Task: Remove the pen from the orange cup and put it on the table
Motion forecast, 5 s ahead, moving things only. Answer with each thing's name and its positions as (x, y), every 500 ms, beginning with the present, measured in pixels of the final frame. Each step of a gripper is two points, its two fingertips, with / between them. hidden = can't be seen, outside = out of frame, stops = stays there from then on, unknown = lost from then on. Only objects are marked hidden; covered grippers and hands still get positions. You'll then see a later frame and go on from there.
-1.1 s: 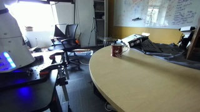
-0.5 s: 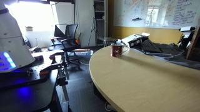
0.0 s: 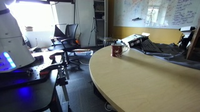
gripper: outside outside/(101, 1) (119, 10)/(110, 12) (115, 20)/(110, 20) (112, 19)/(108, 18) (112, 33)/(113, 31) (114, 37)/(119, 34) (115, 41)/(120, 39) (116, 43)/(120, 42) (114, 43)/(118, 42) (113, 44)/(116, 43)

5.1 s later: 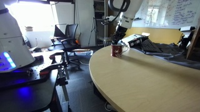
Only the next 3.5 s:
black and white marker pen: (117, 48) (113, 43) (109, 38) (103, 36) (94, 41) (99, 50) (100, 55) (101, 57)
gripper: (113, 44)/(115, 44) (113, 41)/(115, 40) (109, 29)/(111, 28) (98, 31)/(100, 31) (92, 35)/(94, 36) (98, 44)/(101, 45) (98, 45)/(102, 46) (101, 41)/(111, 42)

